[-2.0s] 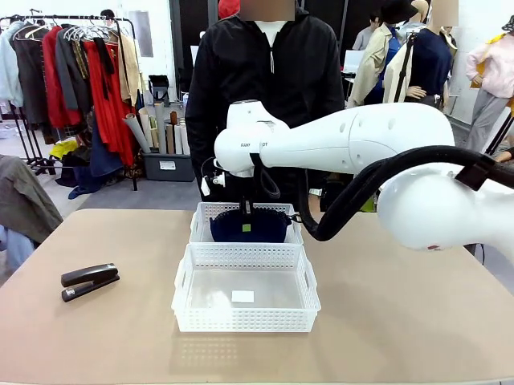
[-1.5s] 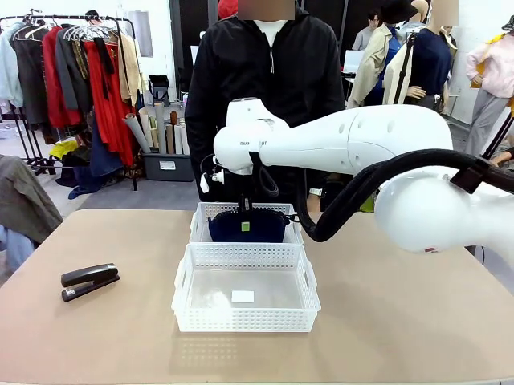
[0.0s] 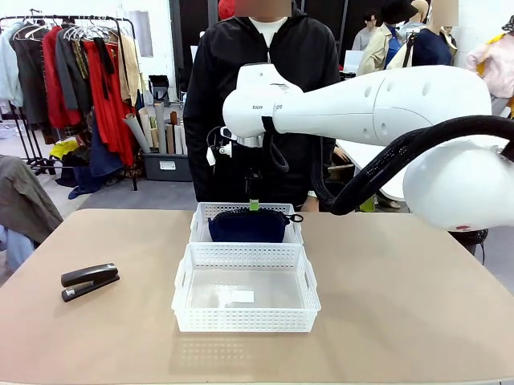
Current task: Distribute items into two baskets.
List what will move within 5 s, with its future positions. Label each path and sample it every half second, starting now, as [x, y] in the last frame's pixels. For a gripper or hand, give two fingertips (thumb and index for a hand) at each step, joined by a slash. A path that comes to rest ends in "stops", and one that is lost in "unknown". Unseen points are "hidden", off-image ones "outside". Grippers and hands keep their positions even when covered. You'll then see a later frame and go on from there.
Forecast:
hand on the left: outside outside outside outside outside outside [218, 214]/[213, 221] [242, 174]/[234, 175] [219, 132]/[220, 137] [173, 184]/[150, 198] [145, 214]/[108, 234]
hand on the right: [301, 219]/[306, 229] [300, 219]/[305, 229] [299, 219]/[304, 229] [300, 219]/[305, 229] [300, 220]/[305, 229] [300, 220]/[305, 229] [300, 220]/[304, 229] [296, 219]/[302, 229] [294, 218]/[299, 228] [292, 217]/[296, 226] [291, 215]/[295, 224]
robot's right gripper: [252, 193]/[253, 209] [252, 193]/[253, 209] [265, 186]/[265, 200] [314, 182]/[312, 197] [377, 183]/[372, 196] [426, 206]/[424, 208] [452, 220]/[454, 220] [467, 219]/[468, 217] stops

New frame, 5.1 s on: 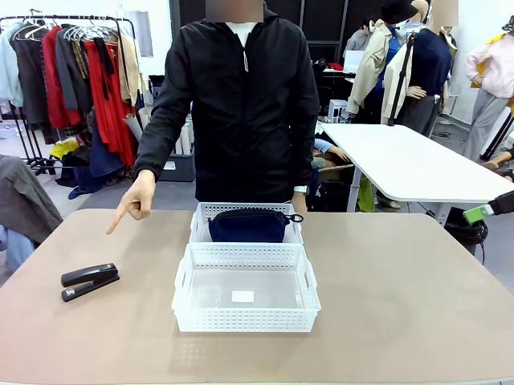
hand on the left: [145, 214]/[108, 233] [144, 217]/[107, 236] [144, 217]/[108, 237] [148, 219]/[111, 237] [149, 219]/[112, 237] [149, 220]/[111, 237] [149, 220]/[112, 237] [149, 220]/[113, 237] [150, 220]/[114, 237] stops
hand on the right: [291, 214]/[296, 224] [292, 217]/[296, 226] [293, 217]/[297, 227] [297, 219]/[302, 228] stops
robot's left gripper: outside outside outside outside [1, 157]/outside [23, 172]/[15, 173] [43, 189]/[37, 184] [69, 208]/[63, 198] [86, 232]/[79, 217] [93, 250]/[87, 232] [97, 260]/[91, 242]
robot's right gripper: [466, 219]/[467, 217] [466, 219]/[467, 217] [466, 219]/[467, 217] [467, 213]/[469, 210] [467, 205]/[471, 200] [466, 198]/[471, 192] stops

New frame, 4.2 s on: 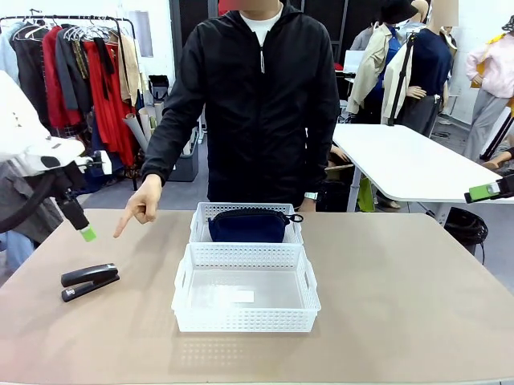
black stapler: [90, 282] [90, 282] [90, 282] [90, 282] [90, 282] [90, 282] [89, 283] [86, 273] [80, 246] [73, 220] [69, 203]
hand on the left: [150, 220]/[115, 237] [151, 220]/[117, 237] [152, 220]/[119, 238] [154, 221]/[122, 238] [189, 194]/[185, 200] [208, 209]/[204, 217] outside outside outside outside outside
robot's left gripper: [91, 239]/[84, 222] [94, 255]/[88, 237] [98, 265]/[92, 246] [101, 272]/[94, 252] [102, 283]/[96, 262] [101, 288]/[95, 269] [99, 289]/[96, 280] [99, 288]/[96, 280] [99, 287]/[96, 279] [89, 242]/[87, 235] [79, 204]/[78, 197]

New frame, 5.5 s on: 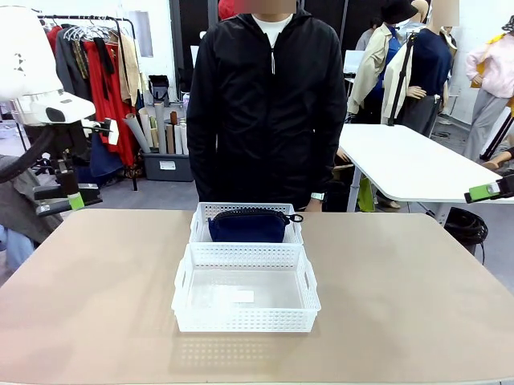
black stapler: [68, 200] [68, 200] [68, 200] [72, 198] [76, 197] [90, 211] [105, 227] [128, 237] [160, 241] [195, 244] [228, 256]
hand on the left: outside [248, 191]/[243, 199] [276, 197]/[259, 219] [268, 203]/[251, 227] [260, 210]/[244, 235] [257, 216]/[242, 242] [258, 215]/[242, 241] [263, 214]/[245, 241] [268, 214]/[249, 242] stops
robot's left gripper: [79, 207]/[78, 200] [79, 207]/[78, 200] [79, 207]/[78, 200] [79, 207]/[78, 200] [85, 205]/[84, 198] [98, 216]/[98, 208] [117, 241]/[119, 231] [133, 252]/[137, 241] [168, 253]/[171, 242] [202, 256]/[204, 245] [239, 268]/[239, 257]

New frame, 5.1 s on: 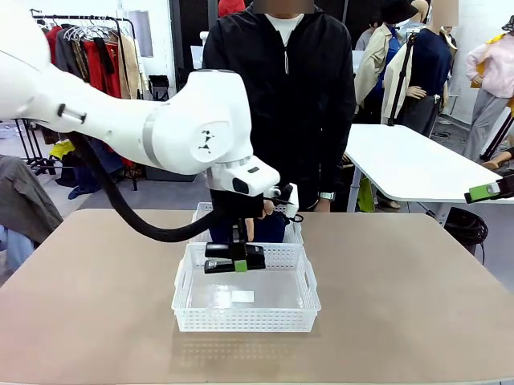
black stapler: [234, 258] [250, 269] [249, 282] [249, 287] [250, 290] [250, 294] stops
hand on the left: [270, 213]/[251, 241] [265, 204]/[248, 229] outside outside outside outside outside outside outside outside outside
hand on the right: [313, 220]/[318, 229] [312, 220]/[317, 229] [314, 220]/[319, 229] [316, 221]/[320, 230] [318, 222]/[322, 232] [322, 223]/[327, 233] [323, 224]/[328, 233] [315, 223]/[320, 232] [311, 223]/[315, 233] stops
robot's left gripper: [245, 269]/[245, 259] [259, 280]/[259, 270] [259, 295]/[259, 284] [258, 301]/[258, 291] [258, 302]/[258, 292] [259, 304]/[260, 283] [252, 289]/[253, 262] stops

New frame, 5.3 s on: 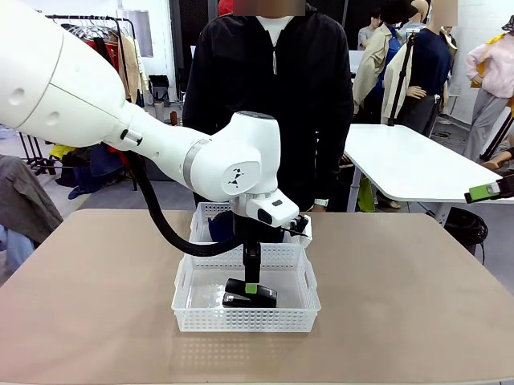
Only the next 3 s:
robot's left gripper: [254, 291]/[254, 264] [252, 287]/[252, 261] [218, 233]/[213, 216] [142, 211]/[137, 206] [88, 177]/[90, 181] [74, 169]/[74, 176] [72, 168]/[73, 174]

